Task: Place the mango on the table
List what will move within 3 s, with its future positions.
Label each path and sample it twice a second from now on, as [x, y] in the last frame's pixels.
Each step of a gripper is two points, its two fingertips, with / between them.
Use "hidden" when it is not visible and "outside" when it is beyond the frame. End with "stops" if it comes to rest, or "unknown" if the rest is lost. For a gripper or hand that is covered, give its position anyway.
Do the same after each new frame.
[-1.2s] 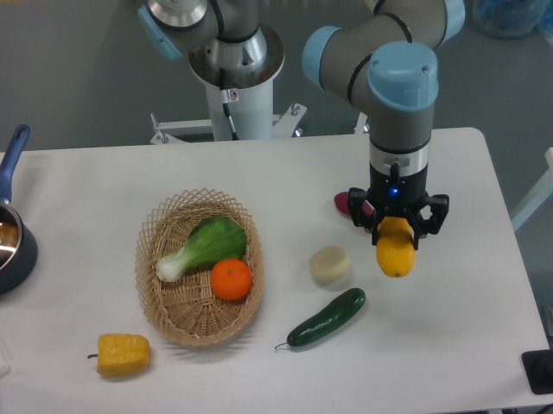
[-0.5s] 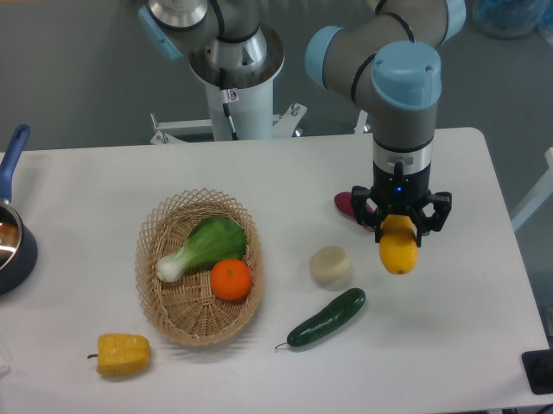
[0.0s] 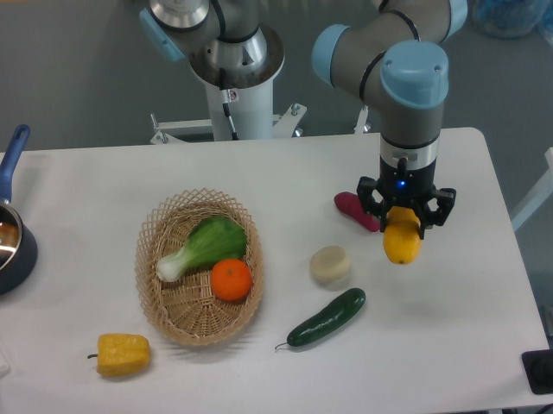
yellow mango: [402, 235] [414, 230] [439, 271] [425, 292] [410, 302] stops
gripper: [412, 234]/[393, 230] [422, 227]/[405, 222] [449, 266]/[430, 265] [435, 285]/[417, 283] [417, 296]/[397, 293] [446, 297]/[396, 291] [479, 286]/[421, 283]

